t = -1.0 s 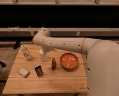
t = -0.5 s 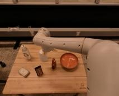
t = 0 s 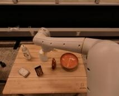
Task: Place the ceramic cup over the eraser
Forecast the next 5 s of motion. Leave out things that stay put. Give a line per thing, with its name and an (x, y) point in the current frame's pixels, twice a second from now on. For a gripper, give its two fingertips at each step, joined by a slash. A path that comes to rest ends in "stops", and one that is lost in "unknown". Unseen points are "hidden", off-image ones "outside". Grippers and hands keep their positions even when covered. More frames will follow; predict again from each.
robot's right gripper: (45, 56)/(57, 51) (45, 56)/(57, 51) (44, 56)/(56, 51) (39, 56)/(50, 50) (38, 56)/(48, 49) (38, 55)/(48, 50) (38, 56)/(48, 51) (38, 57)/(47, 52) (41, 56)/(44, 54) (42, 54)/(43, 53) (42, 53)/(42, 53)

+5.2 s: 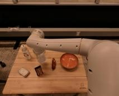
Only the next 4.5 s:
white ceramic cup: (41, 58) (39, 57) (39, 58) (38, 62) (37, 66) (37, 68) (38, 69) (39, 71) stops
robot's right gripper: (41, 55)/(42, 54) (39, 56)/(40, 55) (38, 56)/(39, 55) (36, 60)/(37, 60) (36, 64)/(37, 63) (35, 66)/(37, 64) (33, 72)/(41, 63) (33, 73)/(42, 63) (33, 73)/(42, 62) (33, 73)/(42, 63)

